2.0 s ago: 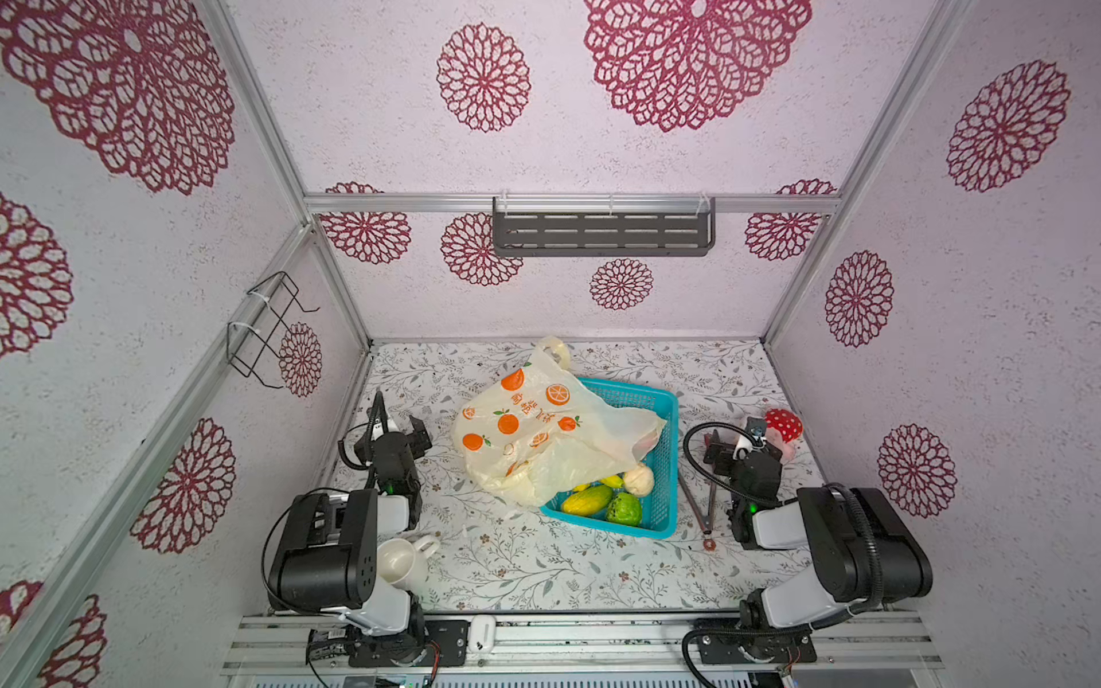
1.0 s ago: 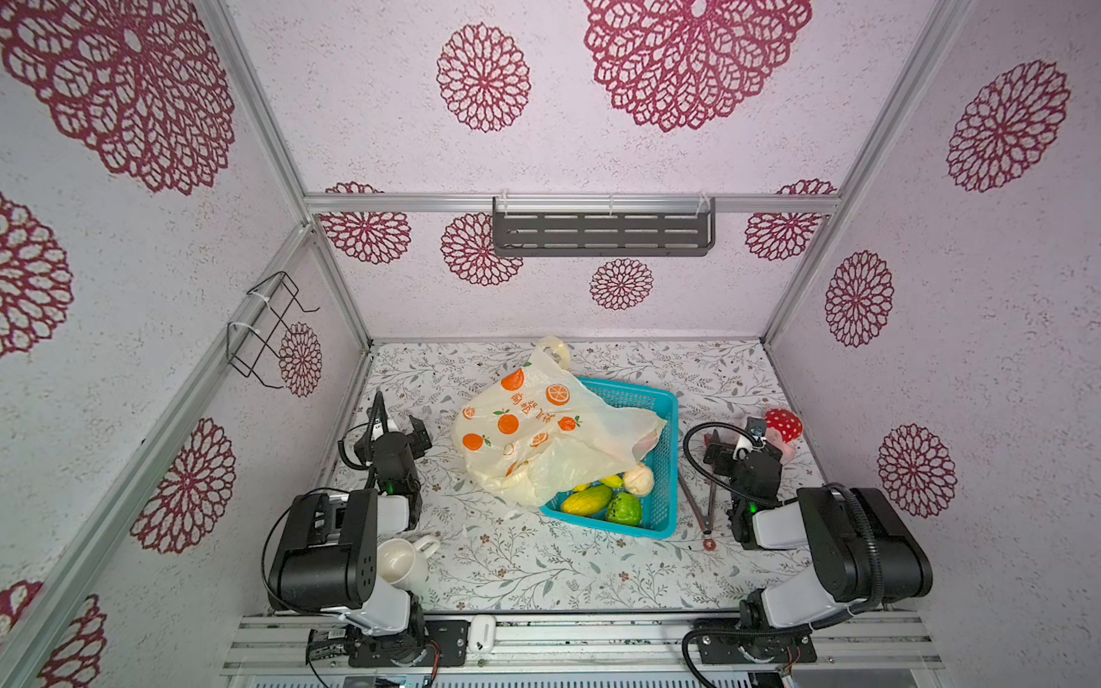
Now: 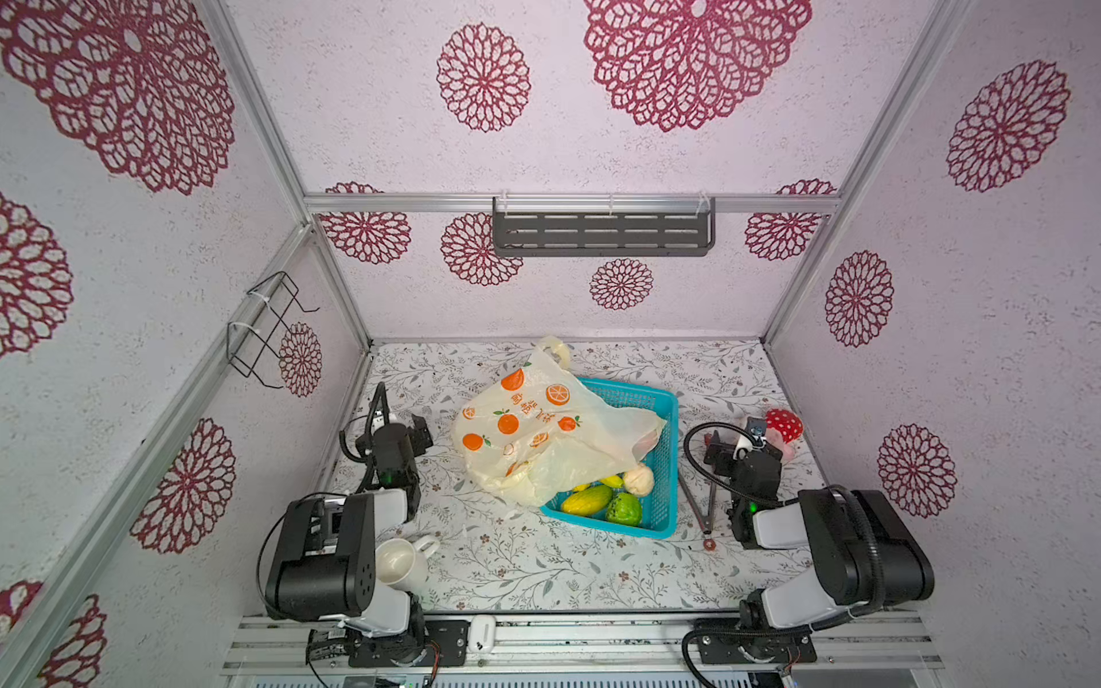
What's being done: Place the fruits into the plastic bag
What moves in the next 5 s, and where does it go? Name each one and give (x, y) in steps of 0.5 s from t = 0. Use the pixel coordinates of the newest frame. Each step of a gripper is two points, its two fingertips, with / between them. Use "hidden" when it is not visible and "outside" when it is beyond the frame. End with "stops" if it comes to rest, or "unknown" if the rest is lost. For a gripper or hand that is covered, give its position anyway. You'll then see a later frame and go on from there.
plastic bag with orange print: (544, 430) (544, 430) (544, 430) (544, 431) (535, 438) (533, 433) (528, 406) (532, 403) (525, 414) stops
robot's left gripper: (371, 431)/(414, 417) (465, 374)/(504, 355) (523, 382)/(559, 362) (532, 390)/(568, 372) (536, 387)/(573, 371) (550, 384)/(552, 384) (520, 360)/(522, 360) (507, 366)/(508, 366) stops
robot's right gripper: (716, 433)/(760, 441) (691, 381)/(735, 388) (593, 398)/(622, 390) (593, 408)/(594, 407) (575, 405)/(576, 405) (576, 400)/(577, 400) (599, 360)/(633, 355) (634, 379)/(665, 386) (605, 436)/(634, 437) (595, 455)/(626, 454) (599, 439)/(621, 438)

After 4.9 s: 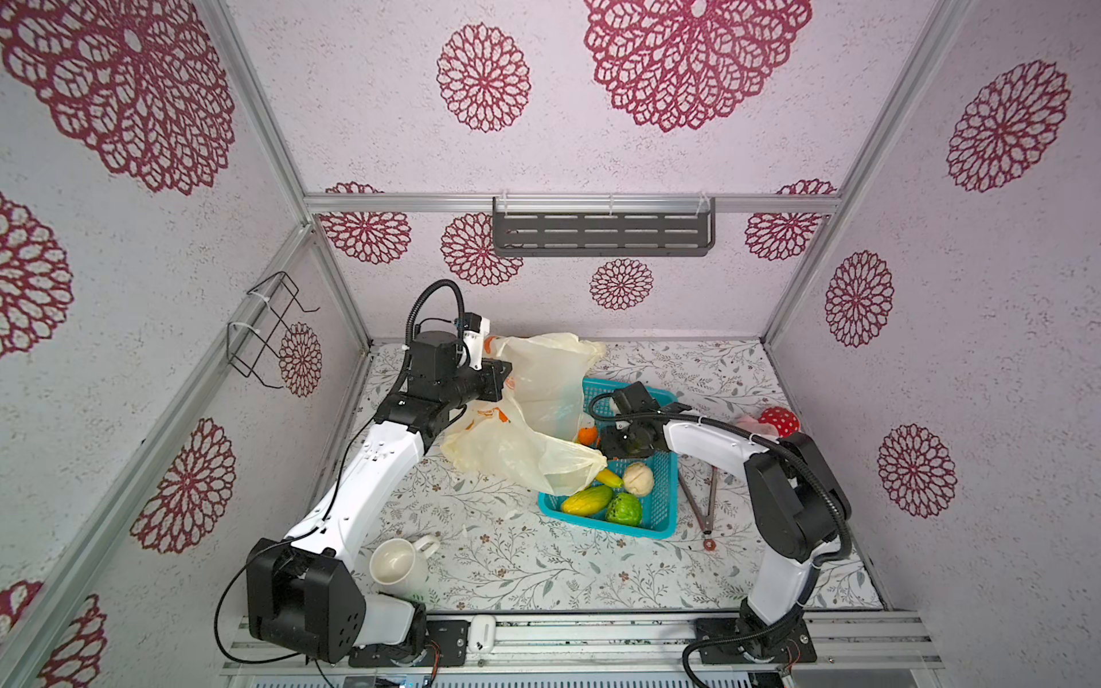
large orange: (611, 451) (569, 384) (528, 427) hidden hidden hidden hidden hidden hidden hidden hidden
yellow lemon: hidden hidden hidden hidden hidden hidden hidden hidden (592, 413) (553, 412) (525, 425)
robot's left gripper: (509, 366)/(510, 366) (510, 374)/(511, 374) (511, 383)/(513, 383) (509, 383)/(510, 382) (510, 387)/(511, 386) (510, 386)/(511, 386) (511, 386)/(512, 386) (513, 388)/(514, 388) (514, 389)/(515, 389) (519, 402)/(520, 402) (509, 397)/(510, 397)
robot's right gripper: (601, 449)/(622, 448) (561, 395)/(580, 390) (514, 430)/(532, 424) (511, 429)/(541, 417) (551, 402)/(585, 390) (607, 432)/(643, 429) (568, 473)/(598, 458) (569, 481)/(592, 468) (584, 450)/(604, 442) (529, 394)/(548, 387) (513, 428)/(534, 420)

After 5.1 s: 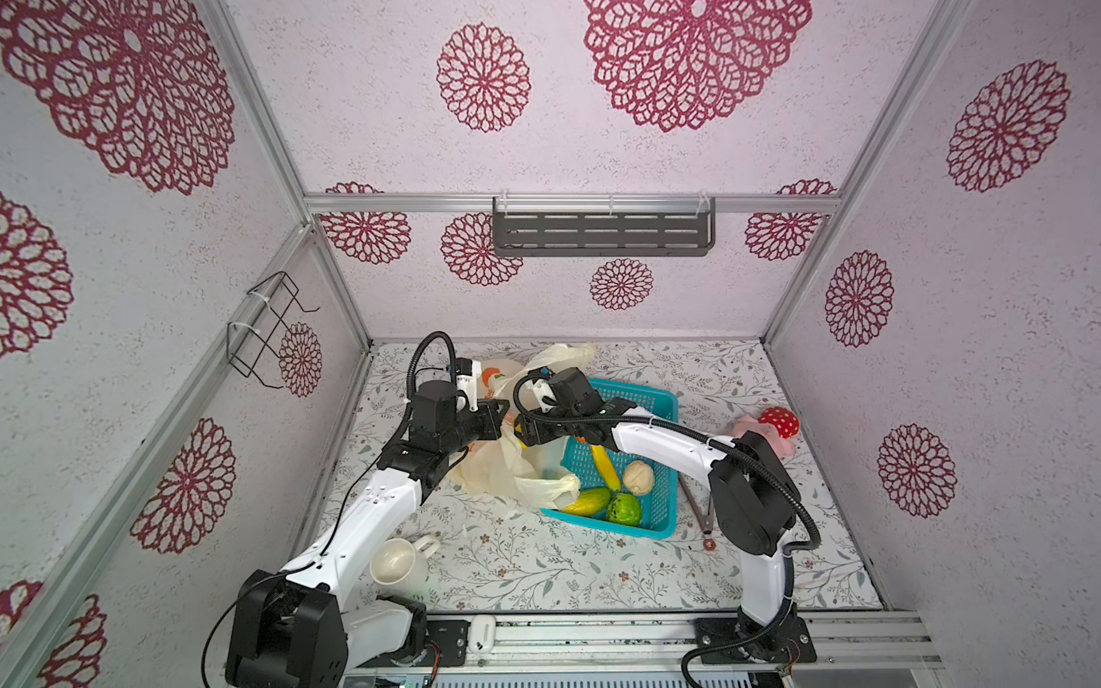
yellow banana: (604, 464) (604, 464) (604, 464) (604, 465) (604, 467) (598, 464) (568, 425) (535, 415) (527, 416) hidden (516, 430)
robot's right gripper: (511, 429)/(536, 420) (515, 431)/(544, 422) (570, 405)/(609, 403) (579, 437)/(607, 436) (583, 459)/(608, 458) (592, 459)/(601, 459) (554, 415)/(562, 413) (521, 400)/(528, 398) (516, 398)/(524, 399) (513, 398)/(526, 398) (528, 408)/(549, 405)

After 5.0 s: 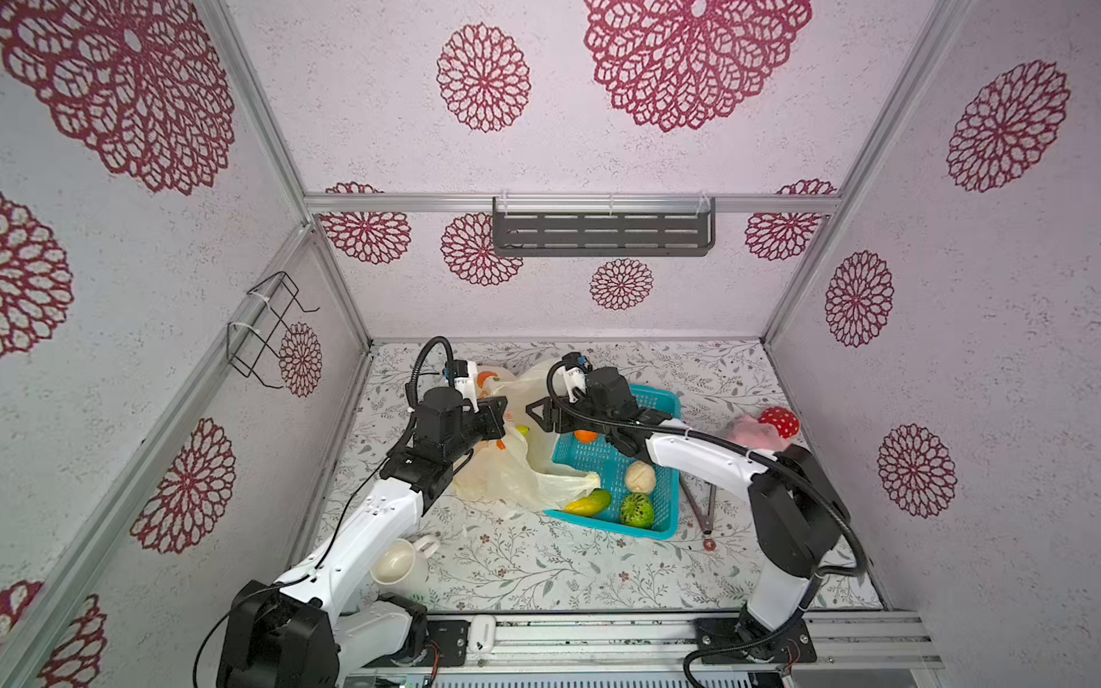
beige round fruit: (640, 478) (640, 478) (640, 478) (636, 480) (587, 434) (523, 421) hidden hidden hidden hidden hidden
robot's left gripper: (505, 401)/(506, 400) (503, 400)/(504, 400) (505, 401)/(506, 401) (505, 402)/(506, 402) (504, 403)/(505, 403) (486, 405)/(487, 405) stops
robot's right gripper: (528, 408)/(549, 405) (595, 411)/(626, 410) (619, 466)/(653, 462) (619, 479)/(644, 476) (576, 428)/(599, 424) (500, 430)/(518, 420) (494, 454)/(517, 438) (532, 416)/(562, 402) (601, 437)/(642, 429) (611, 505)/(650, 493) (617, 519)/(645, 509)

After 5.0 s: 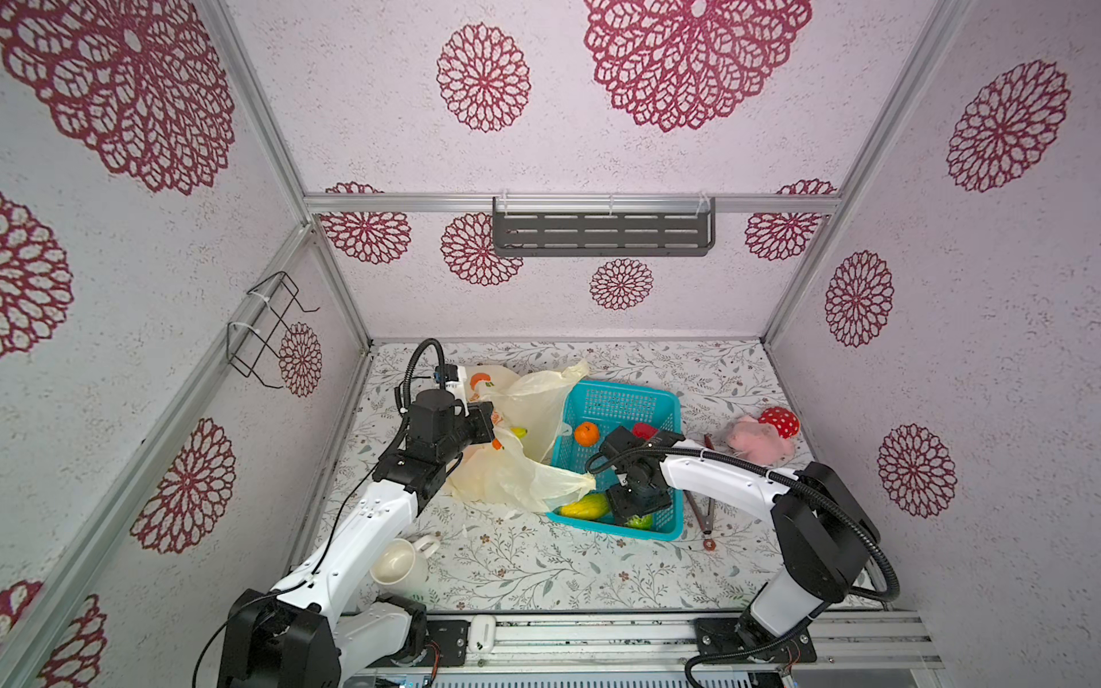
bumpy green fruit: (638, 513) (611, 464) (521, 418) (518, 454) (521, 458) (521, 456) (521, 454) hidden hidden hidden (523, 454)
red apple: (643, 437) hidden (643, 439) hidden hidden (643, 439) (643, 439) (637, 446) (638, 429) (558, 425) (514, 421)
robot's right gripper: (617, 519)/(645, 509) (593, 462)/(619, 454) (507, 416)/(528, 408) (483, 446)/(509, 429) (530, 415)/(562, 396) (610, 393)/(652, 393) (614, 425)/(652, 420) (614, 457)/(650, 450) (620, 440)/(639, 437) (550, 437)/(566, 429) (497, 424)/(514, 418)

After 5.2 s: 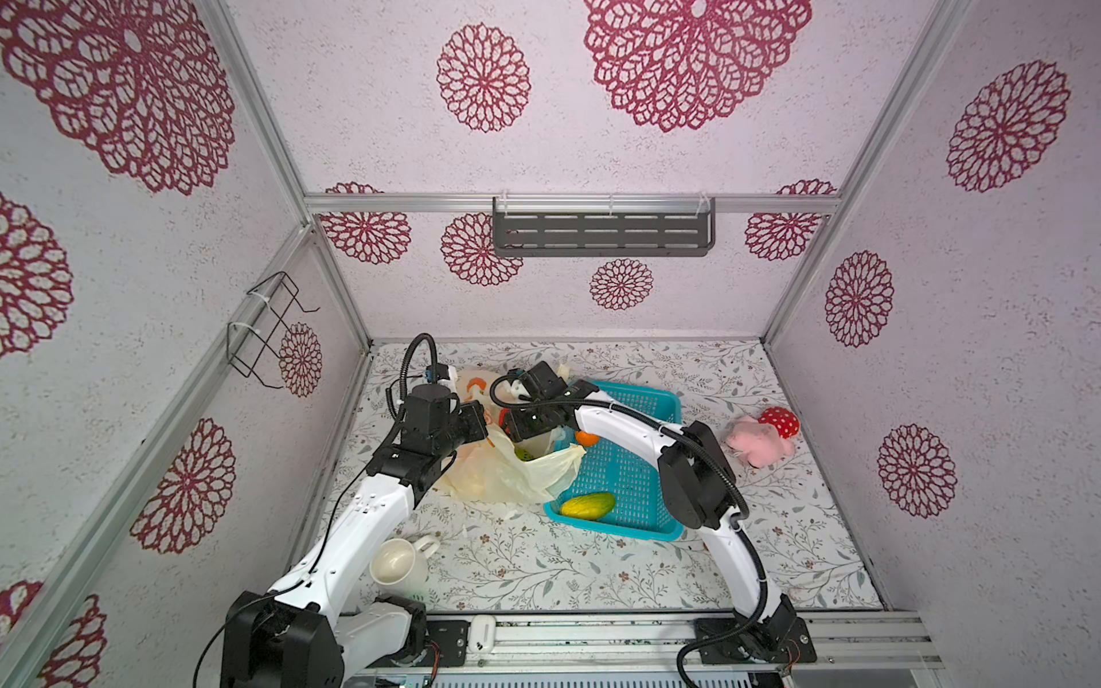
robot's right gripper: (503, 431)/(520, 426) (515, 422)/(545, 412) (582, 395)/(618, 391) (577, 427)/(608, 425) (576, 430)/(601, 427) (589, 436)/(609, 433) (531, 428)/(548, 418) (512, 455)/(540, 435) (581, 411)/(625, 404) (595, 473)/(631, 463) (584, 511)/(616, 495)

